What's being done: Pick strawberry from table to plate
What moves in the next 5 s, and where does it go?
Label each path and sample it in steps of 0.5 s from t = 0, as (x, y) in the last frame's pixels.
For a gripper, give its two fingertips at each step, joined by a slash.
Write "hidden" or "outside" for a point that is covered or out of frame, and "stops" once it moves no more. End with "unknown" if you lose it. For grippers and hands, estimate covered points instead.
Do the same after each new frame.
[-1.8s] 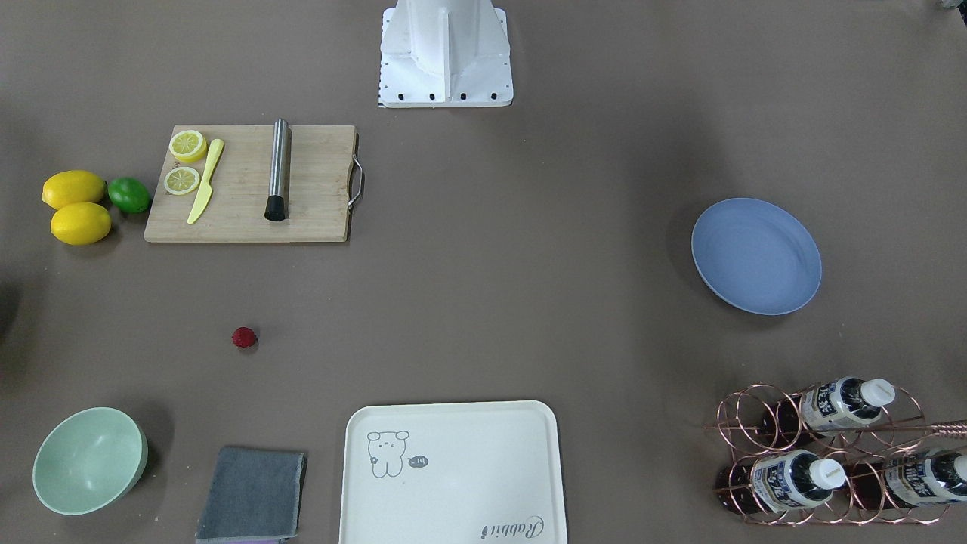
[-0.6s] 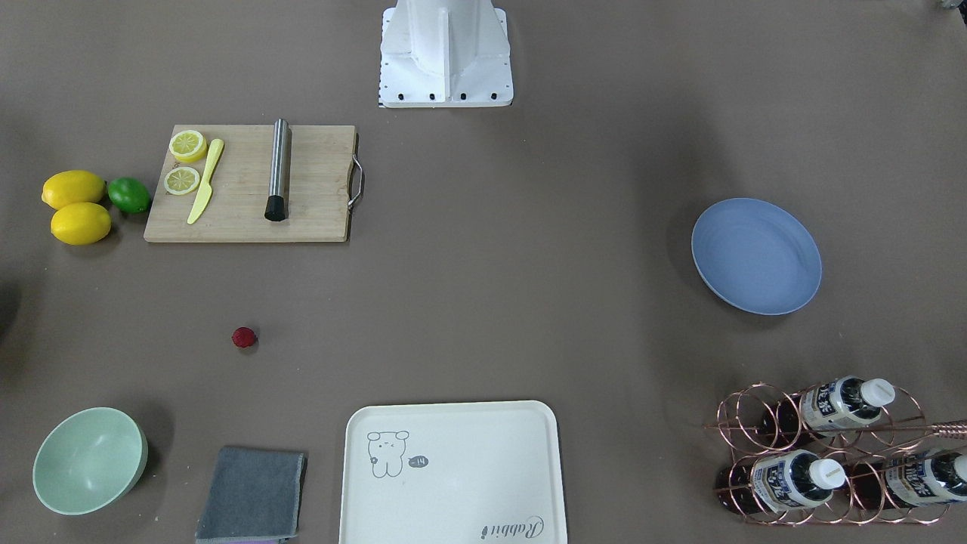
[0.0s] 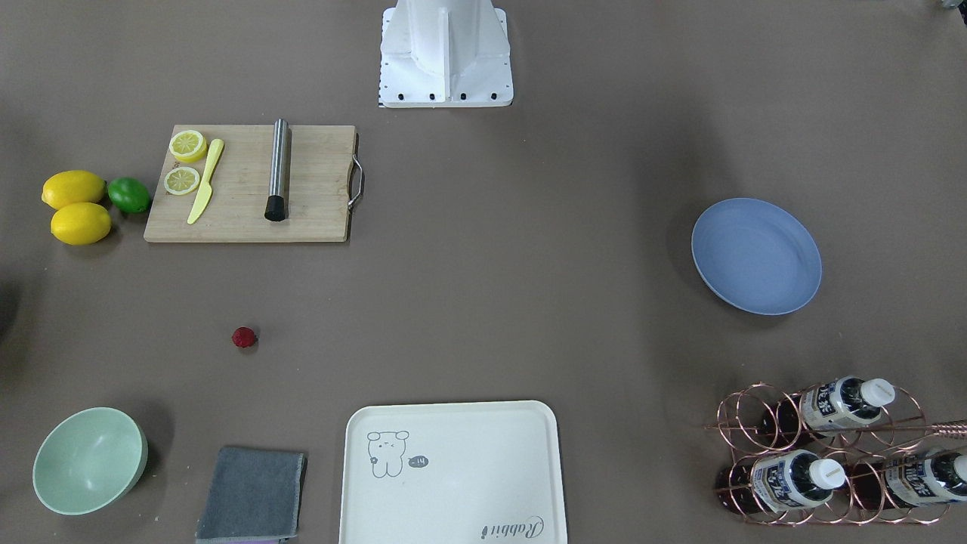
robot's left gripper: outside outside outside outside outside outside outside/(965, 195) (948, 246)/(899, 231) (868, 262)/(823, 250) (843, 270)/(800, 257) (823, 270)/(796, 261)

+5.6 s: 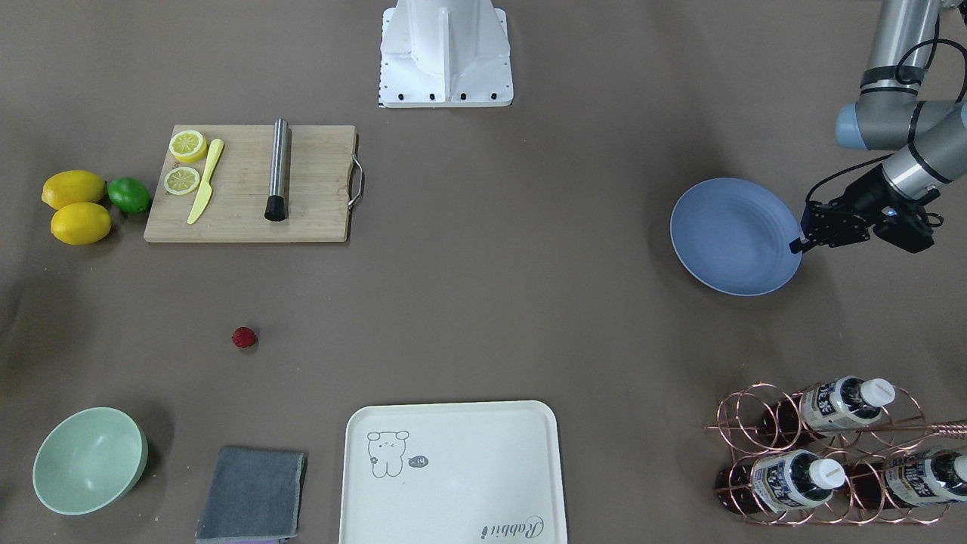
blue plate: (736, 236) (732, 241) (697, 249) (614, 241) (515, 229) (440, 221) (446, 231) stops
robot's left gripper: (793, 251)/(792, 251) (793, 254)/(791, 253) (768, 261)/(767, 261) (651, 268)/(650, 267) (541, 239)/(539, 239) (504, 222)/(502, 222) (511, 230)/(509, 230) (530, 239)/(502, 236) (555, 248)/(508, 241) (582, 265)/(532, 258) (588, 270)/(537, 262)
robot's right gripper: outside outside (81, 308)/(17, 321) (148, 317)/(85, 327) (190, 312)/(130, 319) (221, 306)/(163, 312) (236, 302)/(179, 309) (247, 301)/(191, 309) (263, 321)/(206, 328) (270, 334)/(214, 341) (269, 334)/(225, 339)

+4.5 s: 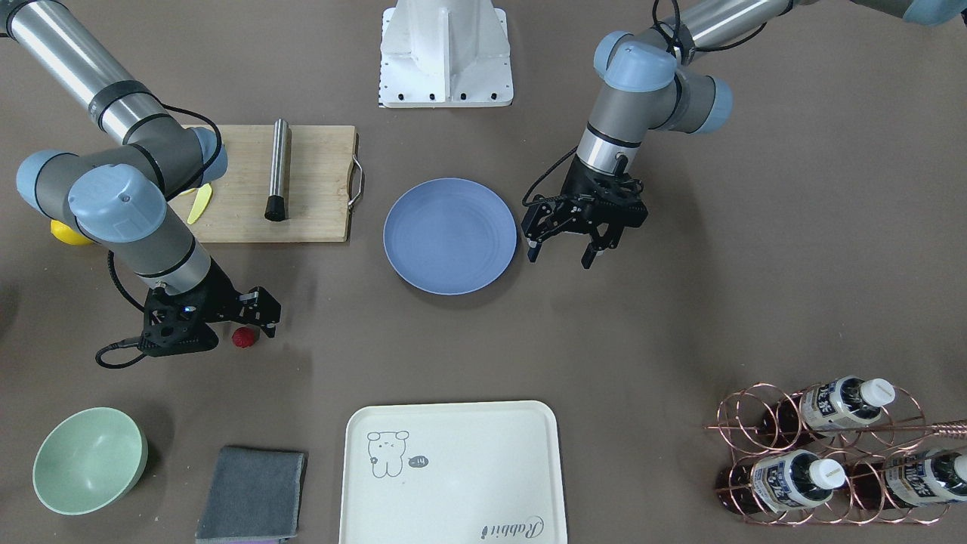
red strawberry: (243, 337) (241, 338) (238, 340) (284, 310) (346, 271) (407, 231) (439, 215) (447, 217) (450, 225) (453, 233) (455, 237)
robot's left gripper: (582, 265)/(532, 258) (588, 270)/(537, 262) (590, 270)/(539, 263) (622, 285)/(568, 277) (709, 293)/(651, 282) (825, 288)/(763, 278) (886, 265)/(824, 254) (893, 267)/(833, 256) (893, 270)/(832, 259) (893, 272)/(832, 260) (902, 264)/(842, 254)
robot's right gripper: (270, 334)/(214, 341) (269, 334)/(225, 339) (254, 340)/(235, 342) (257, 325)/(237, 328) (329, 286)/(309, 290) (412, 236)/(394, 239) (455, 208)/(438, 211) (450, 229)/(434, 231) (461, 237)/(439, 240) (475, 222)/(420, 228) (342, 226)/(276, 231)

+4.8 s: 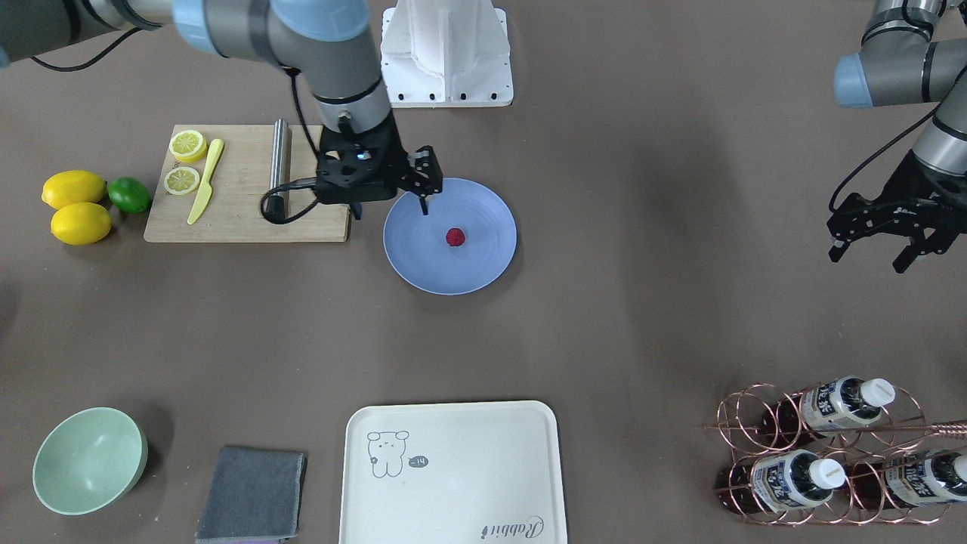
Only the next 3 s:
robot's left gripper: (895, 270)/(834, 259) (938, 247)/(879, 237) outside outside stops
robot's right gripper: (425, 214)/(364, 219) (222, 248)/(151, 254) (13, 253)/outside outside outside outside outside

